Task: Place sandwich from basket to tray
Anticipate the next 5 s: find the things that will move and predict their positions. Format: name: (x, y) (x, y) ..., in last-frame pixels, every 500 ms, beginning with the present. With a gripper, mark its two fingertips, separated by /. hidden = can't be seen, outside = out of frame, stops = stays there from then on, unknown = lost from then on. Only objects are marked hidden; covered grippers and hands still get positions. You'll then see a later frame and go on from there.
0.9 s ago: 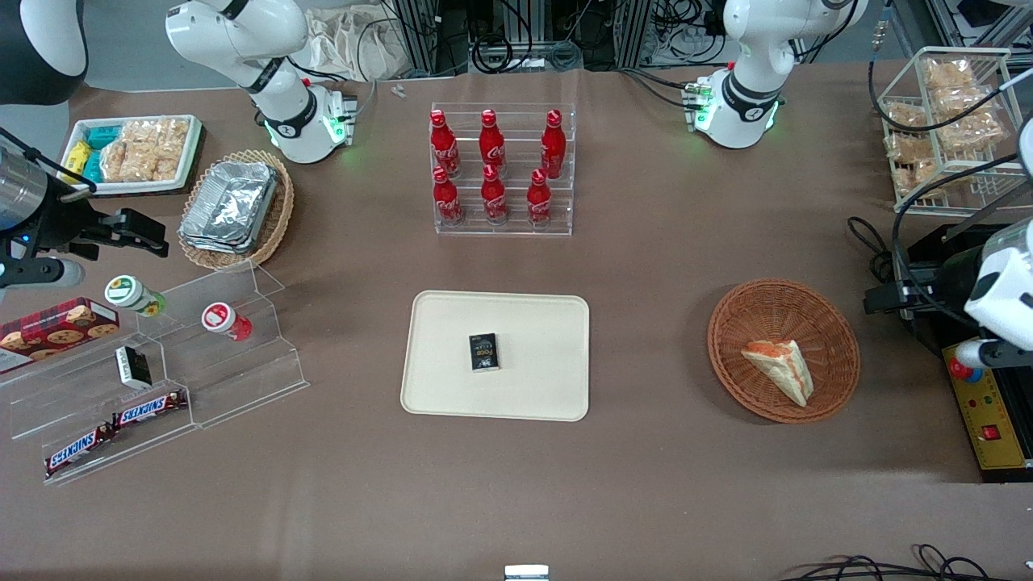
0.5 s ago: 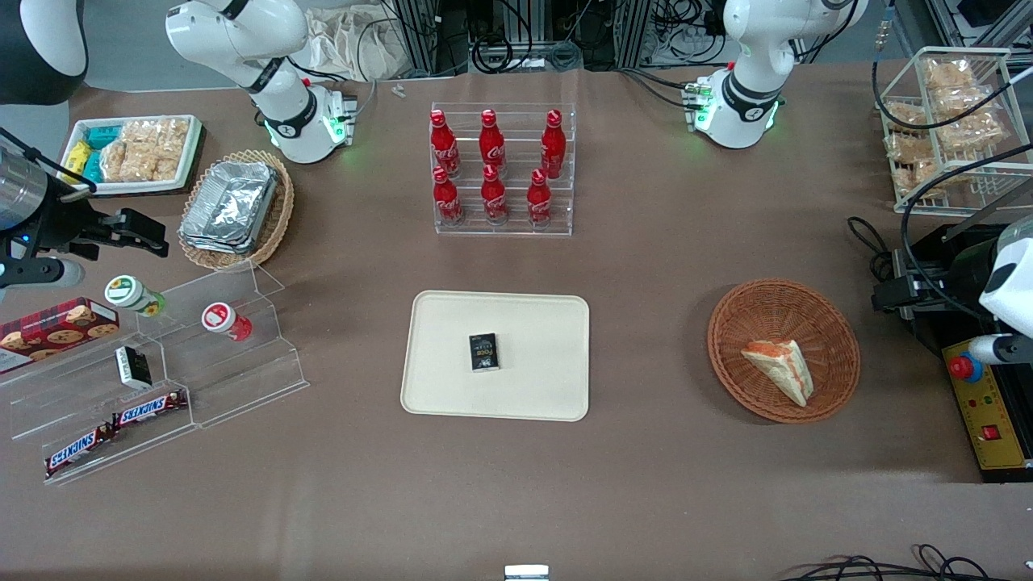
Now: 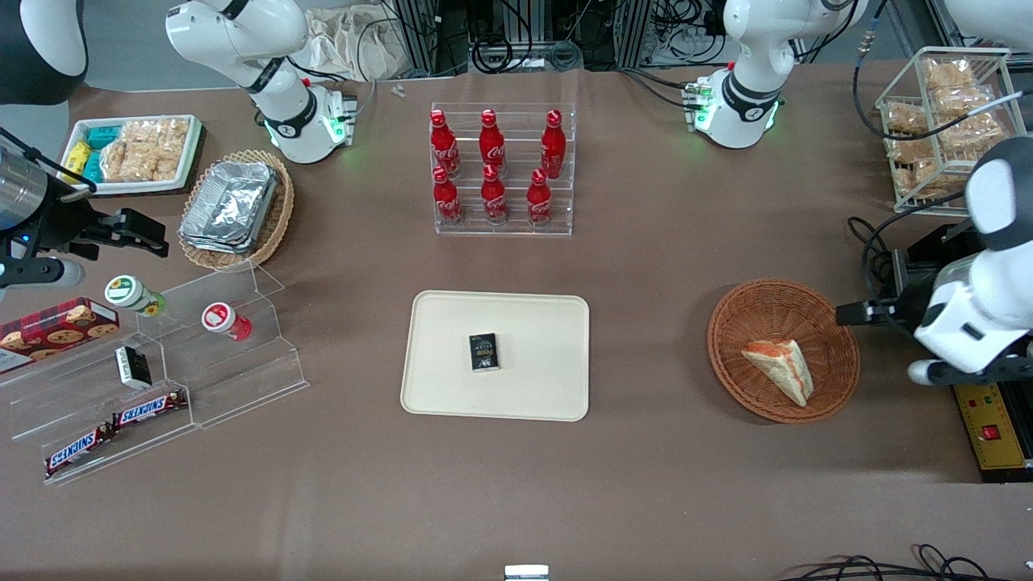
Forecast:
triangular sandwich: (780, 368) (780, 368) (780, 368) (785, 360) (799, 342) (817, 320) (705, 319) (600, 343) (567, 355) stops
gripper: (841, 328)/(897, 323) (794, 356)/(837, 343) (780, 380)/(814, 358) (779, 371)/(799, 358) (814, 335)/(822, 330) (831, 311)/(841, 306) (707, 308)/(718, 306) (593, 328)/(604, 329) (562, 348)/(572, 350) (550, 349)/(580, 352) (615, 348)/(667, 345)

